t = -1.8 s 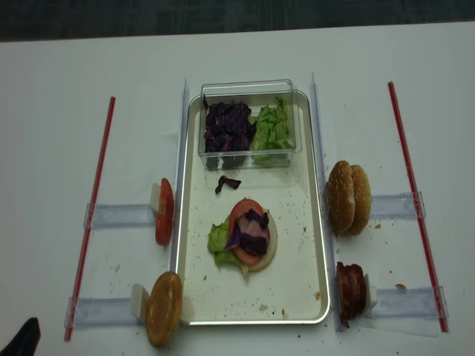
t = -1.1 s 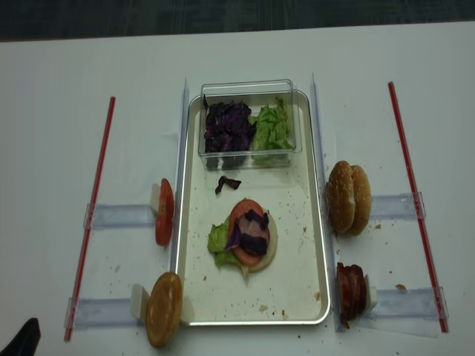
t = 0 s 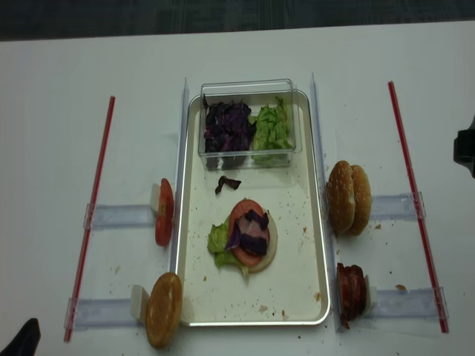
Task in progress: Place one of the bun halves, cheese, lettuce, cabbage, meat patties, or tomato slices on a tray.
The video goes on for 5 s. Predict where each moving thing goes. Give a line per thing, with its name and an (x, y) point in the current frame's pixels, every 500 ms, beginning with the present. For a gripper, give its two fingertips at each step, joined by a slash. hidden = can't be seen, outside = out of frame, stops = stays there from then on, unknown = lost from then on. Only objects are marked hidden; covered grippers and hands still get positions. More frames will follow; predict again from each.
right gripper: (473, 178)/(474, 181) (431, 170)/(462, 173) (406, 176)/(453, 179) (391, 175)/(435, 173) (364, 163)/(407, 159) (332, 172)/(374, 165) (326, 180)/(367, 174) (322, 192)/(360, 185) (320, 198)/(356, 192) (323, 196)/(353, 190) (327, 193)/(353, 188)

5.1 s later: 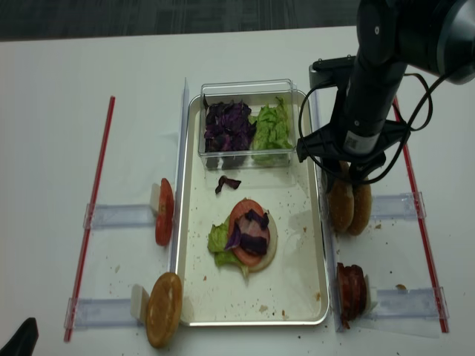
sesame top bun half: (341, 196) (341, 197) (340, 196) (340, 196) (339, 195) (337, 182) (335, 165) (332, 160) (311, 154) (294, 196) (288, 209)
right gripper: (327, 193)/(353, 188) (329, 196)/(352, 191) (335, 195)/(349, 190) (336, 194)/(349, 190) (337, 194)/(349, 189) (335, 182)/(346, 177) (332, 165)/(344, 160) (330, 161)/(341, 155) (310, 152)/(323, 148) (296, 196)/(306, 192) (291, 209)/(302, 205)

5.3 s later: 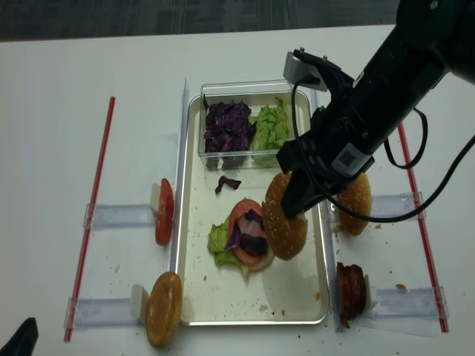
sesame top bun half: (284, 216) (266, 213) (248, 210) (242, 235) (249, 226) (257, 207) (252, 211) (246, 214) (244, 217) (247, 219) (249, 221)
right gripper: (288, 216)/(300, 212) (271, 213)/(282, 210) (255, 210)/(264, 209) (248, 235)/(258, 234) (257, 227)/(266, 227) (266, 207)/(274, 209) (260, 210)/(268, 212) (253, 212)/(262, 216) (251, 214)/(260, 218) (252, 216)/(261, 220) (254, 218)/(262, 221)

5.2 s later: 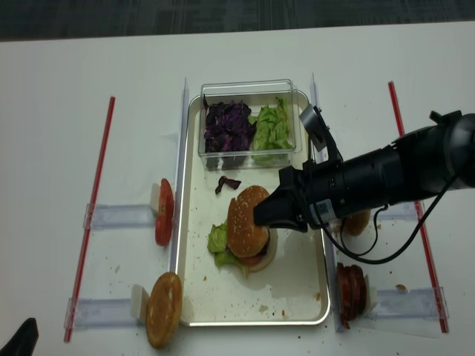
sesame top bun half: (249, 222) (247, 232) (247, 231) (247, 227) stops
right gripper: (255, 218)/(263, 222) (255, 229)/(263, 232) (254, 227)/(262, 231) (255, 222)/(263, 227) (256, 220)/(264, 225) (254, 219)/(265, 227) (250, 214)/(267, 231) (253, 209)/(271, 228) (262, 201)/(277, 219) (263, 203)/(279, 221) (260, 184)/(280, 198)

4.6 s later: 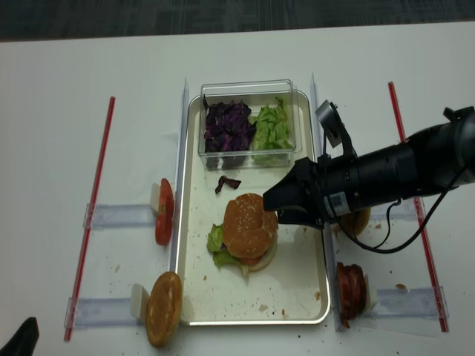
right gripper: (263, 203)/(279, 221) (259, 179)/(280, 192) (285, 151)/(315, 150) (325, 155)/(361, 144) (350, 156)/(389, 140) (355, 154)/(396, 138) (383, 139)/(427, 131) (401, 140)/(446, 134) (416, 152)/(457, 151) (437, 170)/(470, 177) outside

